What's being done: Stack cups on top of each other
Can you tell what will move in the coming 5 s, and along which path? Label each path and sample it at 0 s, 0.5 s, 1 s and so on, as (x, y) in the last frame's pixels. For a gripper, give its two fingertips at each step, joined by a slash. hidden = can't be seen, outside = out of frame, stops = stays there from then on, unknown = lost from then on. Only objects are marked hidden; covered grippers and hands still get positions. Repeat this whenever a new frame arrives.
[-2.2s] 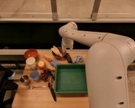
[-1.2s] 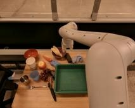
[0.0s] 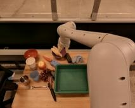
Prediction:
shiny metal cup: (25, 80) (25, 80) (25, 80) (25, 80) (25, 80) (25, 80) (25, 80) (25, 80) (24, 81) (24, 81) (22, 78)
robot's right gripper: (60, 51)/(68, 49) (48, 56)/(56, 52) (38, 63)/(46, 57) (38, 63)/(45, 57) (26, 71)/(33, 63) (19, 76)/(25, 67) (19, 78)/(25, 70) (22, 81)/(28, 73) (23, 82)/(29, 75) (26, 79)/(28, 76) (26, 77)/(26, 77)

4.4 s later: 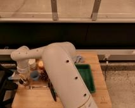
shiny metal cup: (24, 82) (23, 78) (21, 75) (28, 72) (33, 71) (32, 72) (33, 73) (34, 73) stops
robot's right gripper: (25, 80)/(29, 76) (26, 78)/(27, 77) (25, 73)/(25, 72) (32, 69)/(33, 68) (37, 68)/(37, 67) (33, 70)/(38, 66) (33, 73)/(41, 66) (33, 74)/(41, 67) (33, 76)/(41, 69) (33, 75)/(41, 69) (34, 74)/(43, 67)

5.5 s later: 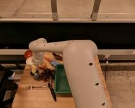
shiny metal cup: (35, 74) (35, 74) (35, 74) (34, 73) (32, 73) (31, 65) (32, 55) (29, 52) (28, 55) (29, 57) (30, 58)
blue plastic cup: (36, 75) (36, 75) (36, 75) (34, 75) (32, 74) (32, 67) (32, 56) (30, 54) (29, 56) (29, 58) (30, 59)
robot's right gripper: (34, 73)/(43, 66) (34, 72)/(42, 65) (34, 73)/(42, 67) (35, 74)/(39, 70) (36, 71)/(37, 70) (35, 64)/(36, 64) (37, 53)/(37, 53) (32, 51)/(33, 50) (31, 54)/(32, 53) (32, 55)/(33, 55) (33, 57)/(35, 55)

